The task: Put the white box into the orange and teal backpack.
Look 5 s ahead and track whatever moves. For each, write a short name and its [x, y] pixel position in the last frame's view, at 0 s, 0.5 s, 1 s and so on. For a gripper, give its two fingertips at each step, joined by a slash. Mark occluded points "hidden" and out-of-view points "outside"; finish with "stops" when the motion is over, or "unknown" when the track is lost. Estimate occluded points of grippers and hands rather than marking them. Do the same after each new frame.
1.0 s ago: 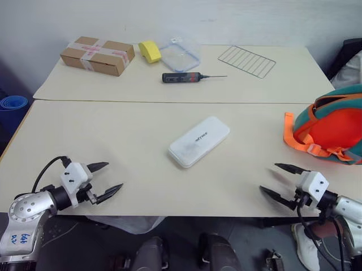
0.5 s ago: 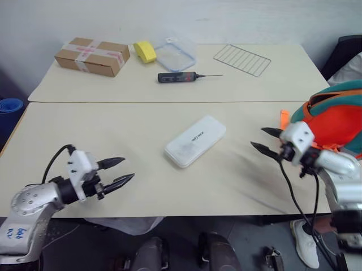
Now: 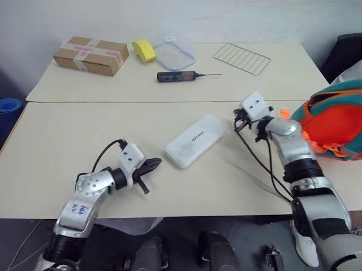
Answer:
white box: [196, 141] [196, 141] [195, 141] [196, 141] [197, 146] [195, 160] [199, 162] [200, 162] [202, 163] [207, 168] [210, 172]
orange and teal backpack: [335, 121] [335, 121] [335, 121] [335, 121] [335, 121] [335, 121] [338, 124] [340, 127] [340, 126] [339, 125] [338, 124]
left gripper: [161, 159]/[162, 161] [171, 158]/[172, 160] [167, 157]/[168, 159] [170, 155]/[170, 157] [166, 154]/[166, 156] [159, 157]/[159, 159] [155, 156]/[147, 163] [174, 151]/[166, 160] [185, 155]/[177, 162] [190, 164]/[182, 169] [192, 172]/[184, 174]
right gripper: [234, 111]/[234, 113] [221, 121]/[221, 123] [221, 154]/[220, 155] [226, 117]/[226, 119] [227, 134]/[227, 137] [230, 161]/[230, 163] [239, 168]/[239, 170] [235, 162]/[235, 164] outside outside outside

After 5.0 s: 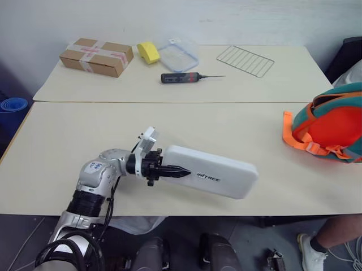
white box: [210, 172] [195, 159] [180, 145] [159, 130] [141, 114] [202, 115] hidden hidden hidden hidden hidden
orange and teal backpack: [338, 124] [330, 121] [323, 118] [286, 127] [247, 143] [243, 141] [252, 143] [250, 144] [251, 142] [240, 132] [239, 133]
beige plush keychain: hidden hidden [303, 82] [256, 93] [212, 125] [206, 103] [241, 93] [222, 102] [240, 99] [191, 100] [161, 148]
left gripper: [192, 172]/[184, 174] [179, 160]/[173, 163] [167, 148]/[162, 152] [146, 135]/[142, 140] [125, 123]/[121, 129] [181, 128]/[176, 131] [232, 122]/[228, 127] [194, 127]/[196, 106] [228, 112]/[224, 86] [180, 98]/[176, 90] [153, 147]/[147, 142]
right gripper: outside outside [265, 124]/[269, 130] [245, 144]/[249, 147] [237, 177]/[241, 175] [234, 181]/[238, 178] [230, 180]/[236, 178] [234, 181]/[239, 178] [234, 176]/[239, 174] [230, 165]/[235, 164] [234, 165]/[239, 165]

